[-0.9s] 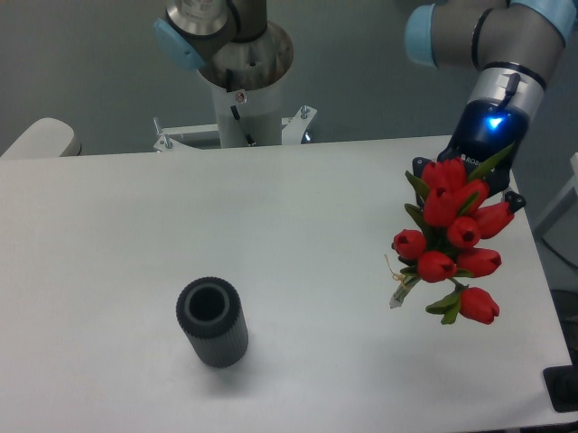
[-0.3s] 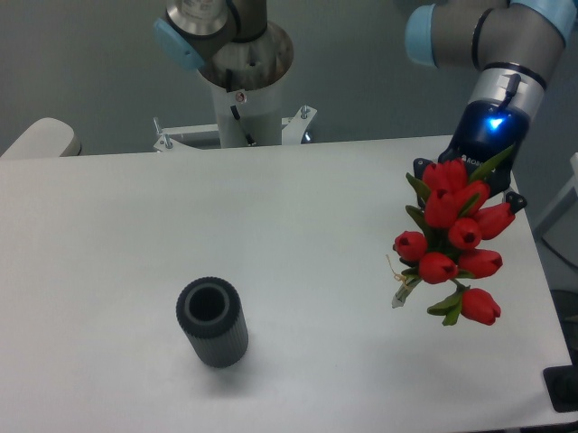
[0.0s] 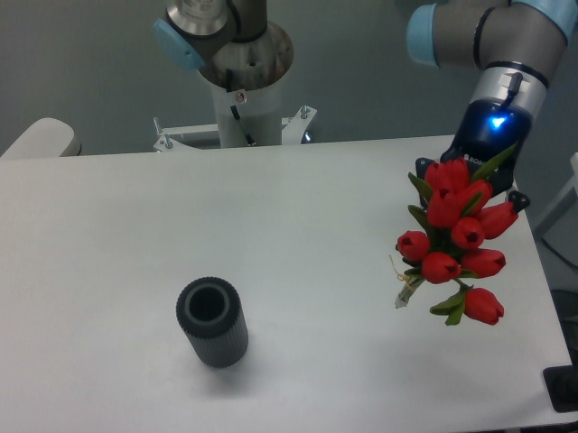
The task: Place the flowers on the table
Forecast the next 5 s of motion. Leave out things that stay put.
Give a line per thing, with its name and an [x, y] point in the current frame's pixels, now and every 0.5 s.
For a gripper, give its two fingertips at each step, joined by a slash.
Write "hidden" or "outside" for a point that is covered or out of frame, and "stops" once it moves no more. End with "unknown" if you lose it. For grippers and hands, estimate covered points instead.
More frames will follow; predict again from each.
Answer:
red tulip bouquet: [457, 239] [466, 248] [433, 256] [390, 254] [355, 249] [327, 255] [319, 255] [314, 255] stops
gripper: [450, 258]/[426, 248] [470, 261]/[447, 254] [454, 254]/[434, 247] [412, 247]/[397, 239] [380, 240]/[369, 230] [347, 252]/[337, 241] [336, 254]/[326, 242] [351, 260]/[322, 228] [386, 265]/[345, 238] [425, 259]/[374, 228] [478, 244]/[431, 206]

